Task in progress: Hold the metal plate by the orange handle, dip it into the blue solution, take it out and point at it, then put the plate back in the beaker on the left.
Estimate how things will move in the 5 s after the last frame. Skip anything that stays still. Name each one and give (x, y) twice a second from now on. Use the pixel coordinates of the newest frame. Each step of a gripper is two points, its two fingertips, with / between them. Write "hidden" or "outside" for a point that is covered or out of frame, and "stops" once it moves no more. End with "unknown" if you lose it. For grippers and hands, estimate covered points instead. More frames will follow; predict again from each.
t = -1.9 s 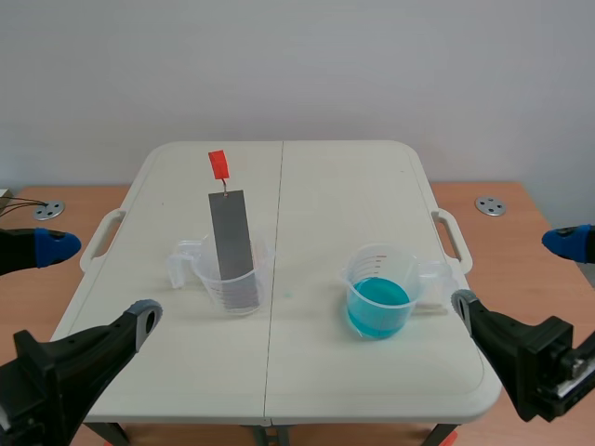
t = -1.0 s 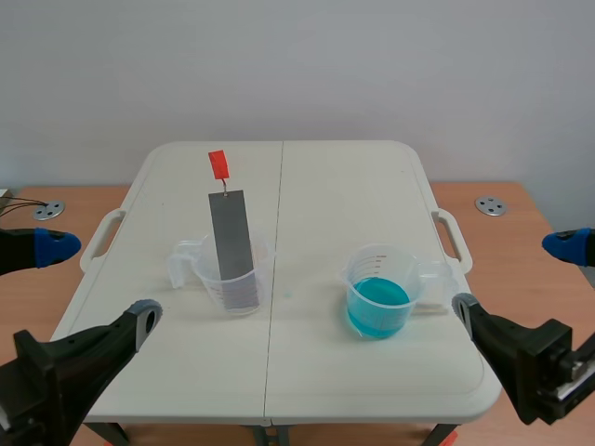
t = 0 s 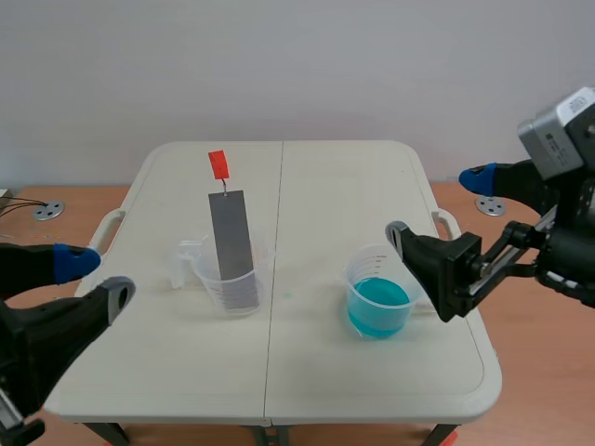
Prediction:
metal plate with orange handle: (232, 240) (232, 240) (232, 240) (232, 240) (232, 240) (231, 240) (229, 240) (225, 241) (220, 241) (214, 243) (199, 213)
robot's left gripper: (95, 264)/(137, 297) (73, 323)/(73, 323) outside outside outside outside outside stops
robot's right gripper: (405, 230)/(473, 185) (347, 202)/(405, 168) (293, 174)/(348, 151) (245, 150)/(301, 132) (207, 154)/(263, 139) (167, 177)/(226, 161) (184, 166)/(221, 157) (199, 165)/(209, 162) (203, 167)/(204, 167) (189, 173)/(190, 172) (184, 158)/(186, 157)

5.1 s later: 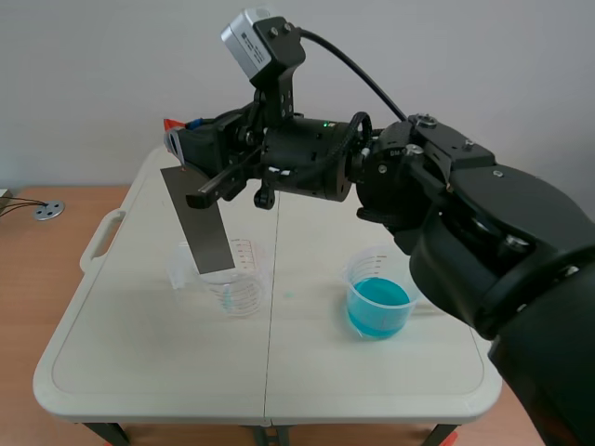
metal plate with orange handle: (196, 207) (190, 128) (254, 98) (311, 111) (369, 123) (414, 134) (410, 137) stops
robot's left gripper: outside outside outside outside (130, 250)/(130, 250) (212, 257)/(212, 257) (273, 238)/(273, 238) (298, 220)/(298, 220) (293, 237)/(293, 237) (275, 223)/(275, 223) (14, 198)/(14, 198)
robot's right gripper: (178, 140)/(180, 139) (172, 33)/(174, 31) outside outside outside (449, 33)/(450, 32) (449, 32)/(450, 31) (449, 32)/(450, 31) (449, 32)/(450, 31) (449, 32)/(450, 31) (452, 39)/(453, 38)

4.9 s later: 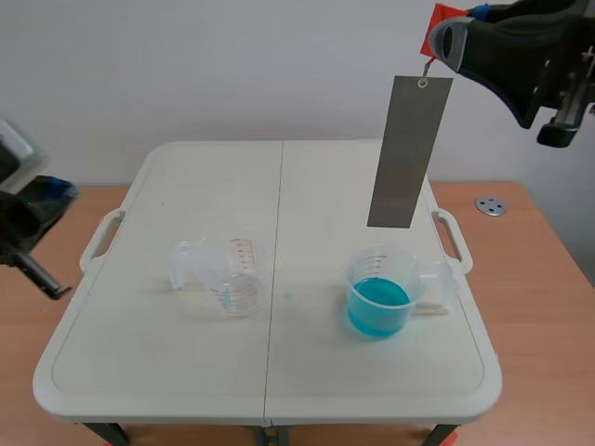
metal plate with orange handle: (410, 138) (421, 147) (408, 166) (392, 183) (384, 204) (383, 243) (385, 259) (387, 265) stops
robot's left gripper: (82, 196)/(82, 196) outside outside outside outside outside stops
robot's right gripper: (449, 34)/(450, 33) (458, 50)/(459, 49) (442, 76)/(443, 74) (419, 104)/(420, 103) (400, 135)/(401, 133) (400, 175)/(402, 174) (396, 207)/(397, 206) (399, 216)/(400, 214) stops

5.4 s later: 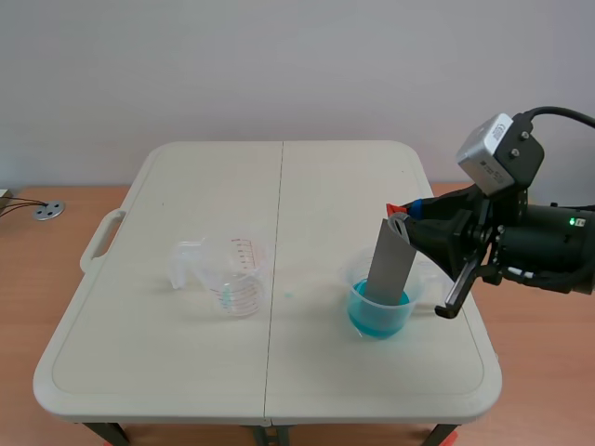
metal plate with orange handle: (389, 265) (389, 265) (389, 265) (391, 257) (395, 244) (398, 221) (394, 191) (386, 173) stops
robot's left gripper: outside outside outside outside outside outside outside outside outside (135, 289)/(135, 289) (249, 280)/(249, 280)
robot's right gripper: (400, 221)/(401, 219) (399, 219)/(400, 218) (399, 219)/(400, 218) (399, 217)/(400, 216) (404, 203)/(405, 201) (418, 159)/(419, 157) (419, 114)/(421, 112) (411, 91)/(412, 89) stops

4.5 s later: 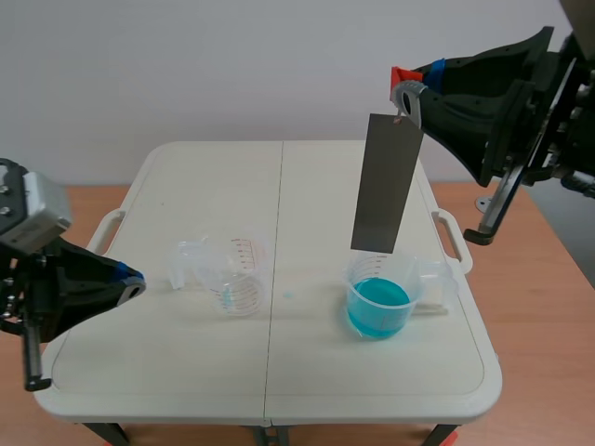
metal plate with orange handle: (386, 173) (386, 173) (386, 173) (386, 173) (386, 173) (386, 173) (386, 173) (387, 162) (353, 135) (301, 119) (248, 124)
robot's left gripper: (135, 289)/(135, 289) (249, 280)/(249, 280) (325, 269)/(325, 269) (326, 266)/(326, 266) (321, 266)/(321, 266) (237, 262)/(237, 262) outside outside outside outside outside
robot's right gripper: (410, 89)/(411, 87) (410, 89)/(411, 87) (410, 89)/(411, 87) (410, 89)/(411, 87) (410, 89)/(411, 87) (410, 89)/(411, 87) (410, 89)/(411, 87) (410, 85)/(412, 83) (378, 41)/(380, 39) (310, 17)/(311, 15) (244, 30)/(245, 28)

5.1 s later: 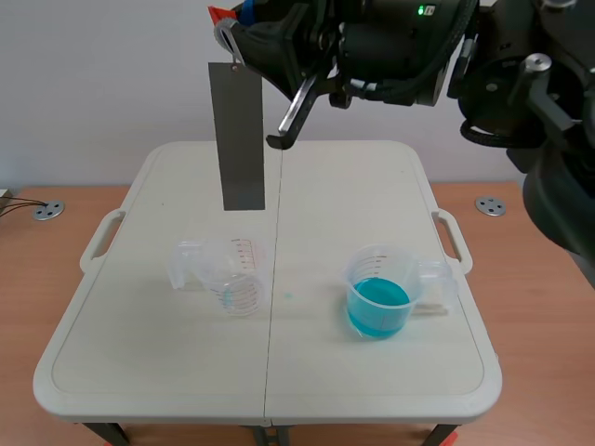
metal plate with orange handle: (238, 125) (219, 144) (203, 159) (213, 161) (207, 170) (210, 202) (220, 237) (223, 250) (226, 249) (236, 243) (244, 240)
robot's right gripper: (233, 30)/(234, 28) (203, 62)/(205, 61) (189, 75)/(191, 73) (189, 77)/(190, 75) (177, 83)/(178, 81) (188, 126)/(189, 124) (200, 172)/(201, 171) (213, 186)/(214, 185) (212, 186)/(217, 182) (202, 194)/(240, 164) (217, 186)/(280, 145)

